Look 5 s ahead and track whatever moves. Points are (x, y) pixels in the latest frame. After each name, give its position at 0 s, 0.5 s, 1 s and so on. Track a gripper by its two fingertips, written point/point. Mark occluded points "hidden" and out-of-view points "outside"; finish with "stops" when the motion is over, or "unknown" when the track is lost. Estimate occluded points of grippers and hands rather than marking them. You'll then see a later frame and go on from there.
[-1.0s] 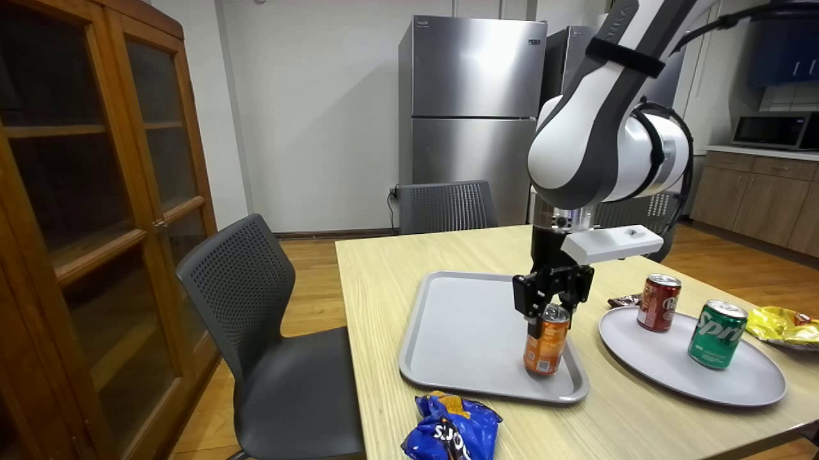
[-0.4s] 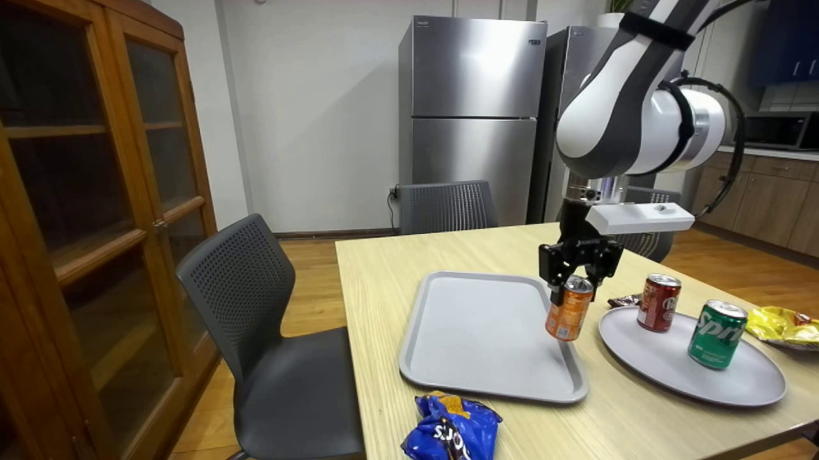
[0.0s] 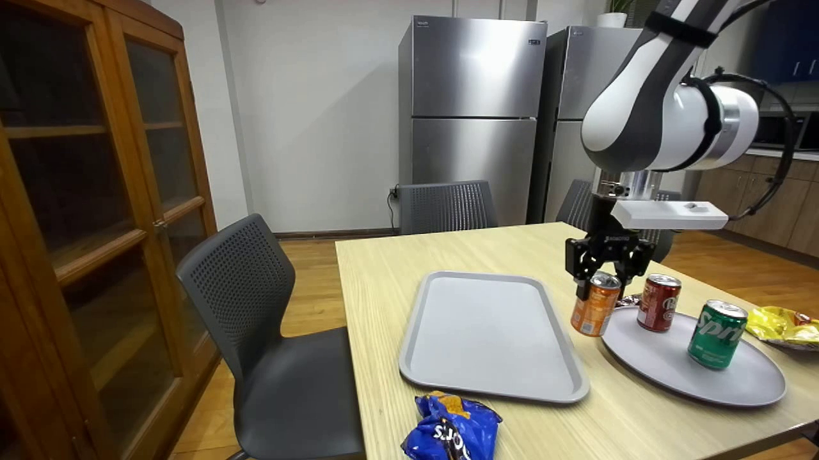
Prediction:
orange soda can: (595, 304) (628, 307) (639, 311) (640, 316) (638, 321) stops
gripper: (613, 296)/(583, 299) (648, 300)/(616, 301) (659, 304)/(625, 302) (664, 313)/(629, 309) (657, 317)/(622, 313) (654, 316)/(615, 312) (657, 290)/(607, 284) (657, 271)/(609, 267) (665, 264)/(620, 261) (691, 263)/(648, 267) (702, 264)/(664, 272)

